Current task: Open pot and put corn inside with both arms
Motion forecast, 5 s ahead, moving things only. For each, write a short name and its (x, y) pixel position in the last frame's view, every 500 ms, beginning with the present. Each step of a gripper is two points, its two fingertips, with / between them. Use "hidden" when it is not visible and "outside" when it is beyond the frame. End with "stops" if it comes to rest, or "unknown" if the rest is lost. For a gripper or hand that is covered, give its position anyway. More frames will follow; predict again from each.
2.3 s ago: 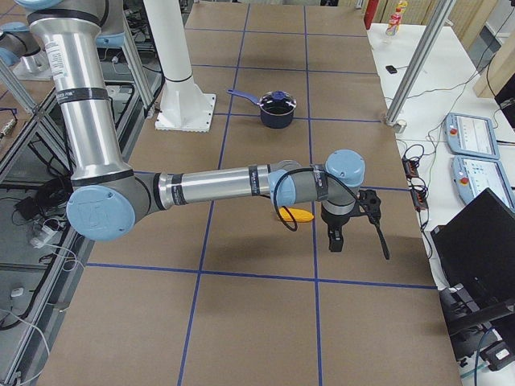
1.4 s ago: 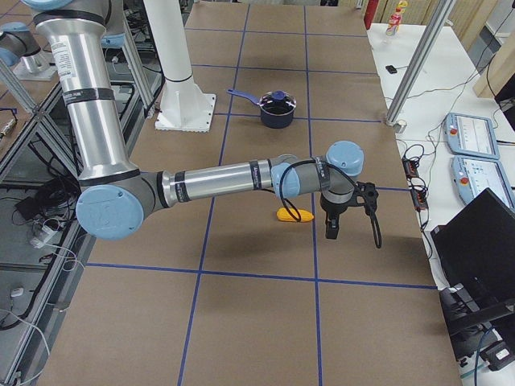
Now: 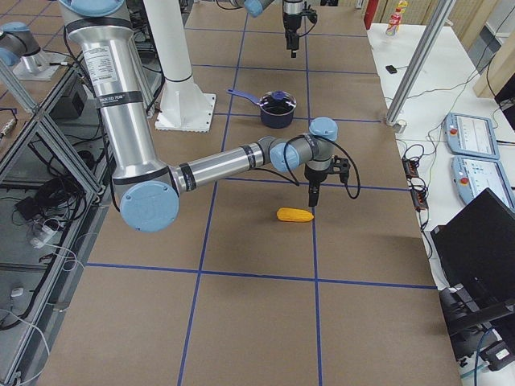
yellow corn cob: (295, 216) (295, 216) (295, 216) (295, 216) (295, 216) (296, 213) (297, 210) (309, 199) (320, 189) (323, 185) (324, 182)
robot's left gripper: (290, 49)/(294, 58) (280, 69)/(284, 78) (278, 74)/(281, 84) (276, 80)/(278, 90) (274, 83)/(277, 94) (275, 84)/(277, 95) (275, 85)/(278, 96) (277, 90)/(280, 100) (279, 93)/(281, 103) stops
robot's right gripper: (313, 187)/(312, 206) (310, 206)/(311, 226) (310, 203)/(311, 223) (305, 200)/(307, 221) (298, 202)/(299, 222) (294, 203)/(295, 220) (294, 207)/(295, 217) (309, 197)/(310, 207) (321, 184)/(321, 194) stops

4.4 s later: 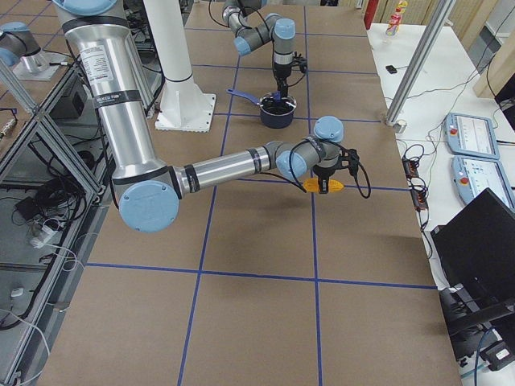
yellow corn cob: (323, 186) (324, 183) (324, 180) (323, 167) (314, 128) (300, 103) (294, 99) (288, 94) (287, 93) (284, 98) (282, 103)
glass lid with blue knob: (278, 101) (280, 95) (282, 89) (286, 77) (292, 52) (291, 45) (289, 49) stops
robot's left gripper: (280, 94)/(282, 104) (281, 97)/(282, 103) (282, 91)/(284, 97) (291, 64)/(291, 70) (297, 43)/(296, 49) (296, 37)/(294, 43) (295, 42)/(293, 47) (294, 43)/(291, 48) (294, 41)/(290, 48) (297, 34)/(294, 40) (301, 24)/(298, 30)
robot's right gripper: (322, 182)/(322, 192) (321, 182)/(322, 192) (322, 181)/(322, 192) (324, 161)/(324, 171) (313, 122)/(311, 130) (299, 101)/(297, 108) (290, 97)/(287, 104) (288, 94)/(286, 101) (287, 93)/(285, 100) (285, 97)/(283, 103) (282, 104)/(280, 110)

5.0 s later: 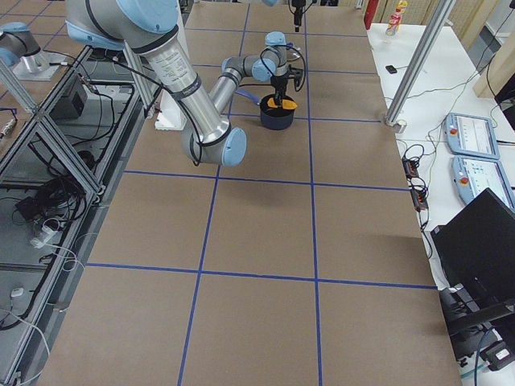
yellow corn cob: (282, 104) (280, 108) (278, 112) stops
robot's left gripper: (301, 24)/(298, 30) (302, 22)/(299, 28) (304, 17)/(301, 23) (310, 5)/(306, 12) outside outside outside outside outside outside outside
robot's right gripper: (282, 104)/(280, 110) (280, 105)/(277, 111) (293, 98)/(291, 112) (317, 122)/(319, 138) (329, 172)/(337, 193) (330, 210)/(338, 235) (331, 212)/(337, 238) (328, 213)/(334, 240) (320, 214)/(325, 240) (316, 212)/(321, 239) (303, 217)/(306, 244)

